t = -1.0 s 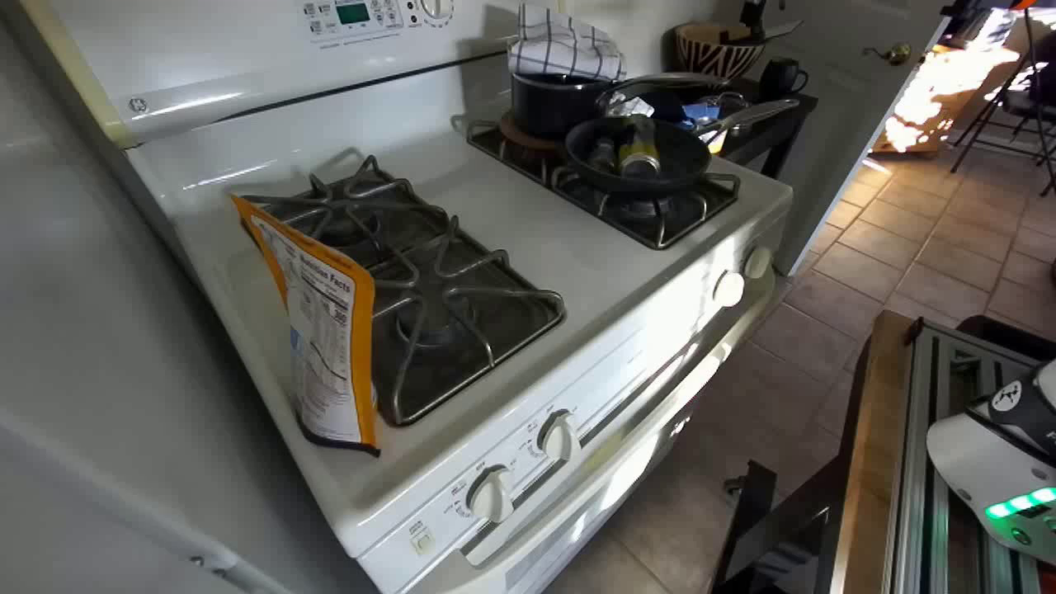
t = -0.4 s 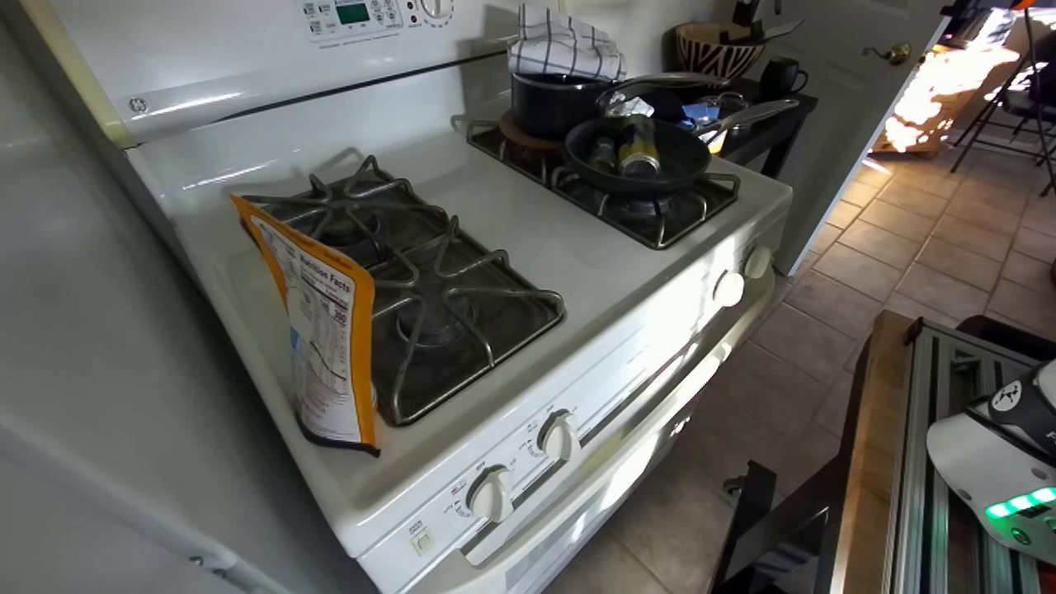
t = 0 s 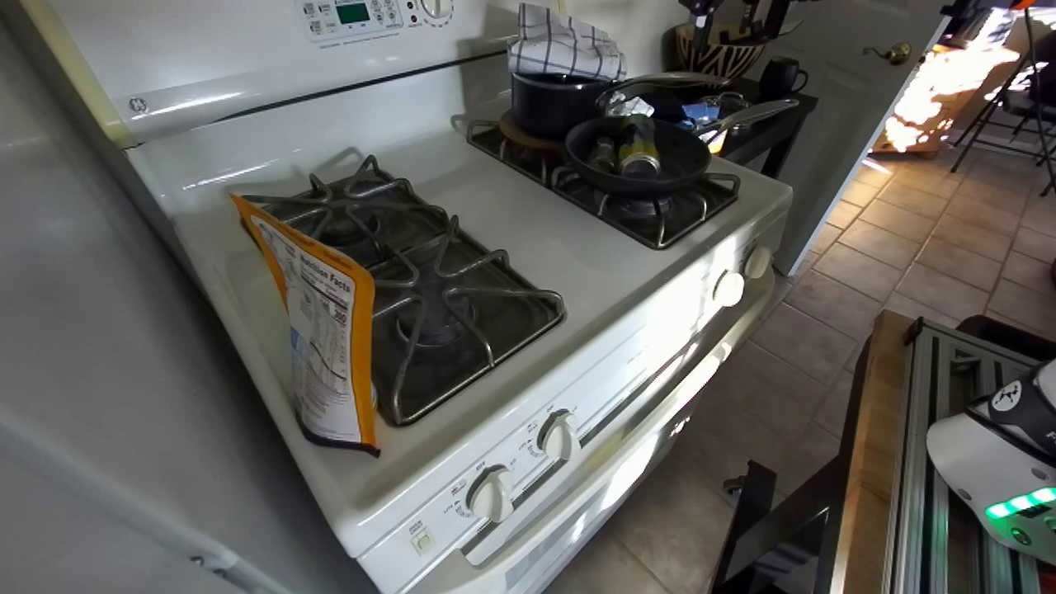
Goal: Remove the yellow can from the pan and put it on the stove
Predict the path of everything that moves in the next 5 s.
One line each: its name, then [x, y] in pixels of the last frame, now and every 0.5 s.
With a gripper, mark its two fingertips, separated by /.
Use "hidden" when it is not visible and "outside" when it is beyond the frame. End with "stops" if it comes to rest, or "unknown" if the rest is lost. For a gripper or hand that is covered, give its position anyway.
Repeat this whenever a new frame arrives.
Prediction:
yellow can: [639, 145] [639, 145] [639, 145] [641, 146] [643, 147] [644, 147] [646, 148] [646, 148] [628, 129] [605, 107] [582, 86]
gripper: [768, 35]/[702, 48] [749, 71]/[680, 78] [706, 95]/[642, 93] [686, 121]/[625, 118] [682, 140]/[630, 136] [674, 152]/[622, 148] [660, 165]/[624, 163] [657, 162]/[622, 160] [647, 129]/[611, 128] [599, 95]/[566, 94] [591, 100]/[558, 100]

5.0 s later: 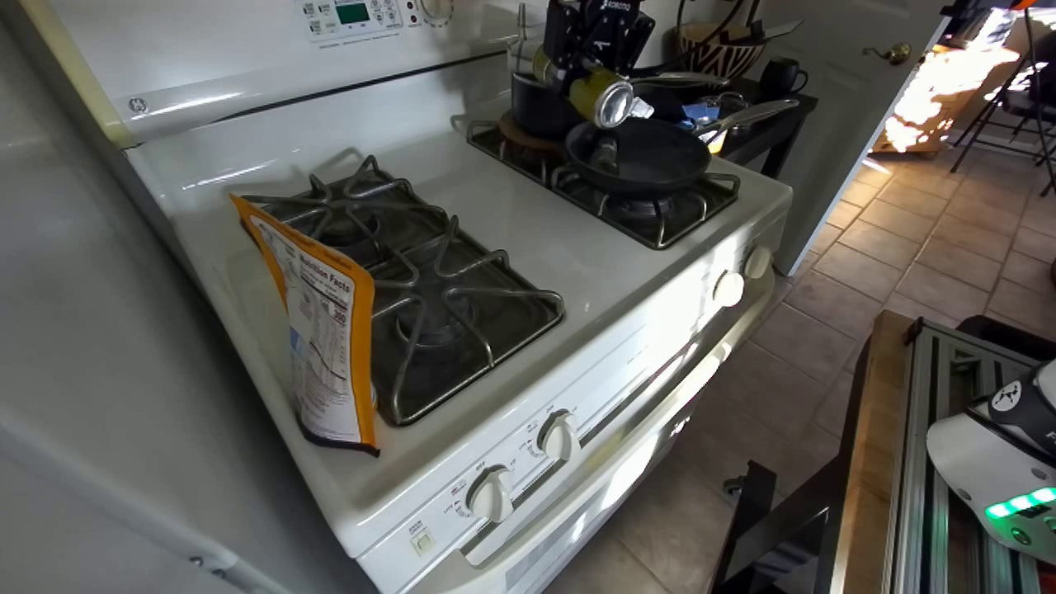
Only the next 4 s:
yellow can: [582, 86] [455, 93] [383, 99] [345, 134] [252, 183] [228, 200] [229, 223] [236, 253] [244, 262]
gripper: [591, 100]/[558, 100] [470, 102]/[437, 107] [398, 116]/[364, 123] [363, 149]/[327, 157] [275, 198]/[230, 204] [253, 214]/[205, 219] [257, 239]/[201, 240] [268, 267]/[212, 268] [278, 264]/[219, 268]

